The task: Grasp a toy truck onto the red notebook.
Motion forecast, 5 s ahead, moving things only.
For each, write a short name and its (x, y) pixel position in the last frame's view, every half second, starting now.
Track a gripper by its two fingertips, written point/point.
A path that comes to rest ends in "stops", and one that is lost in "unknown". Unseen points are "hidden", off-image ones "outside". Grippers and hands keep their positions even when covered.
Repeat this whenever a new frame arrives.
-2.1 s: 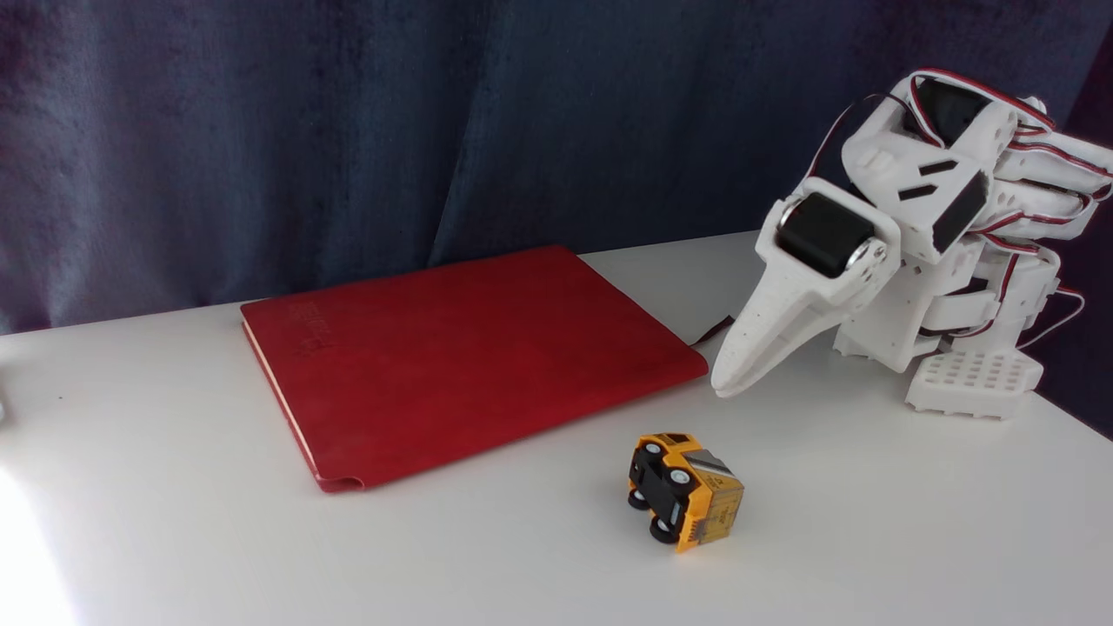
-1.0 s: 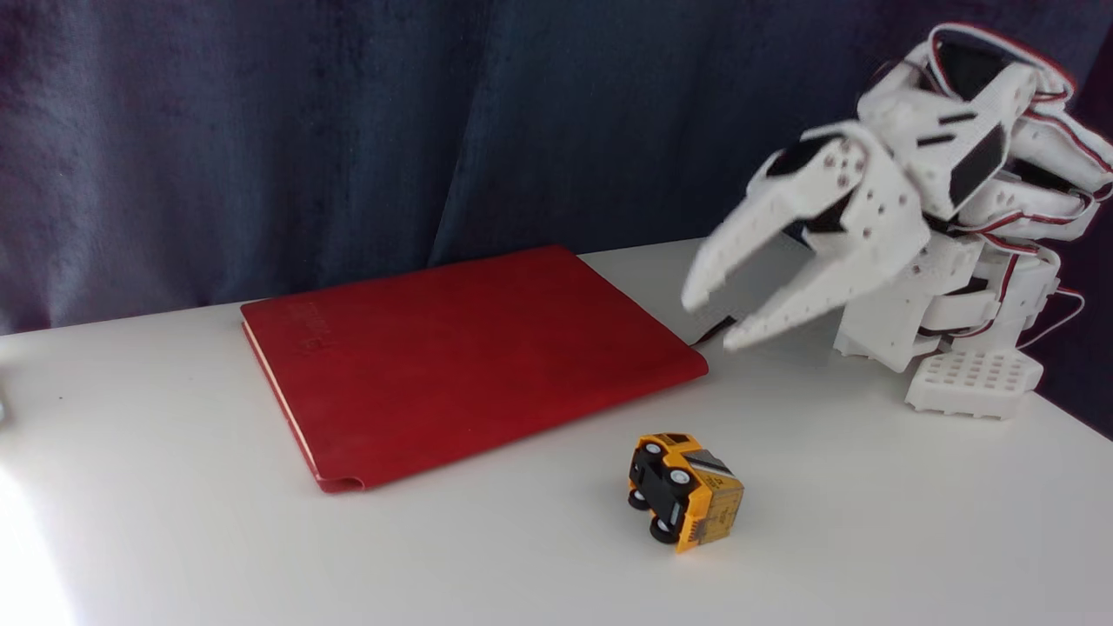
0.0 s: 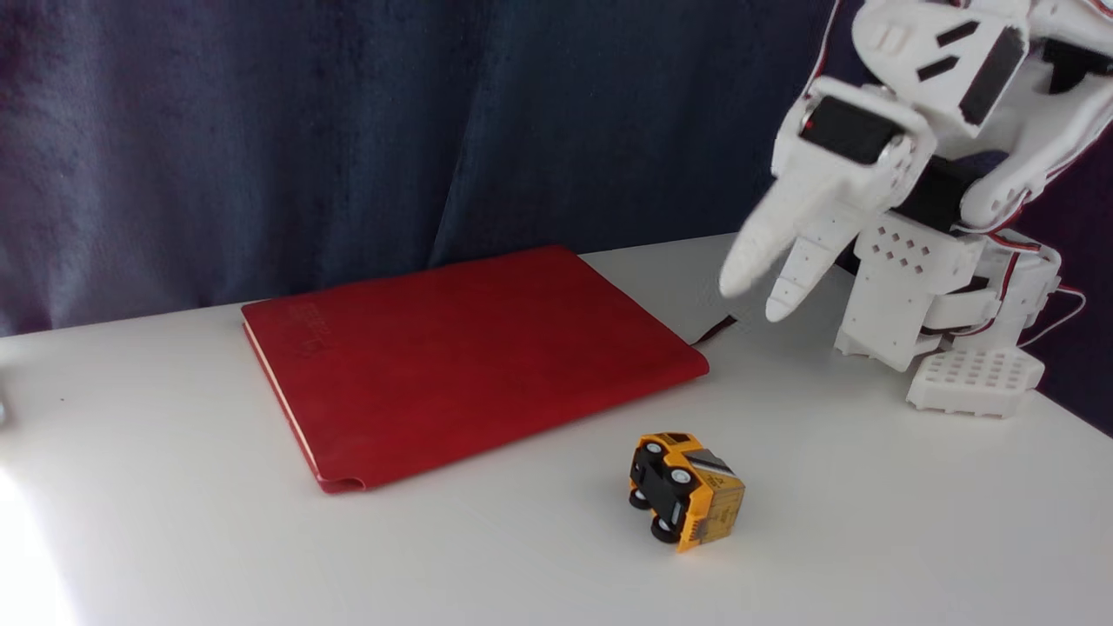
yellow toy truck: (685, 492) (685, 492) (685, 492) (685, 492) (685, 492) (685, 492) (685, 492) (685, 492) (700, 474) (718, 452) (736, 429)
gripper: (758, 315)/(721, 303) (644, 280)/(587, 247) (622, 241)/(566, 179) (656, 315)/(568, 295) (748, 375)/(666, 386) (772, 451)/(697, 487) (737, 468)/(668, 512) (699, 458)/(633, 489) (737, 474)/(694, 503) (740, 475)/(716, 492) (761, 443)/(743, 458)

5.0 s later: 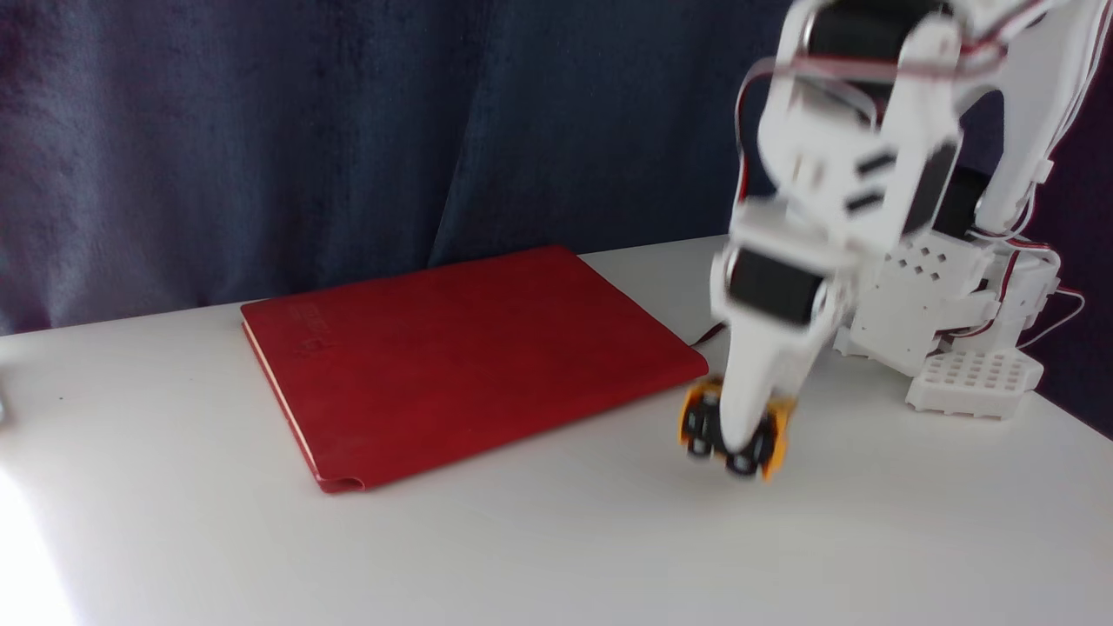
yellow toy truck: (737, 428) (622, 218) (572, 225) (563, 309) (526, 325) stops
gripper: (762, 429)/(744, 444) (659, 228)/(635, 227) (593, 245)/(569, 247) (578, 307)/(556, 315) (547, 321)/(522, 332) (554, 323)/(510, 346) (597, 278)/(553, 299) (731, 335)/(705, 358) (825, 447)/(825, 458) (837, 447)/(840, 446) (796, 430)/(795, 424)

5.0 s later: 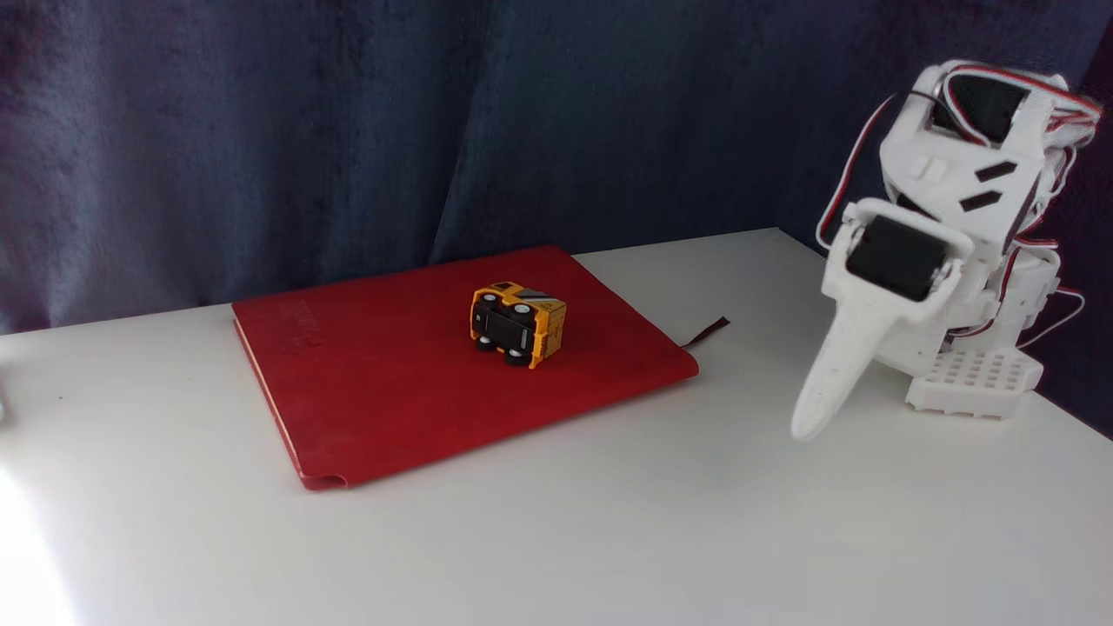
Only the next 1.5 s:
gripper: (800, 431)/(800, 426) (743, 400)/(735, 391) (681, 347)/(669, 337) (687, 350)/(687, 350)

